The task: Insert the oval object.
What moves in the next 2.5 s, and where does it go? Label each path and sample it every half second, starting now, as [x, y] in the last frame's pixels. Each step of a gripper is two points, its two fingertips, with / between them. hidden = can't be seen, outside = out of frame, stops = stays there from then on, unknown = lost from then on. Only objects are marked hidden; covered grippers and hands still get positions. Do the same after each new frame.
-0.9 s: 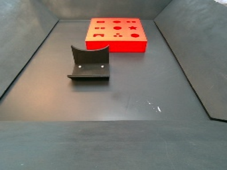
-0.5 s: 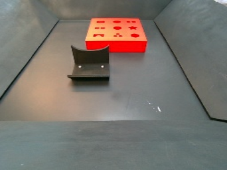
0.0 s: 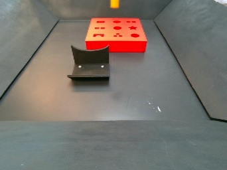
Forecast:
yellow oval peg: [115, 1] [116, 5] [116, 6] [118, 10] [118, 12] [117, 18]
robot gripper: outside outside [111, 2]/[121, 2] [113, 6]/[123, 6] [113, 9]/[123, 10] [112, 15]/[122, 15]

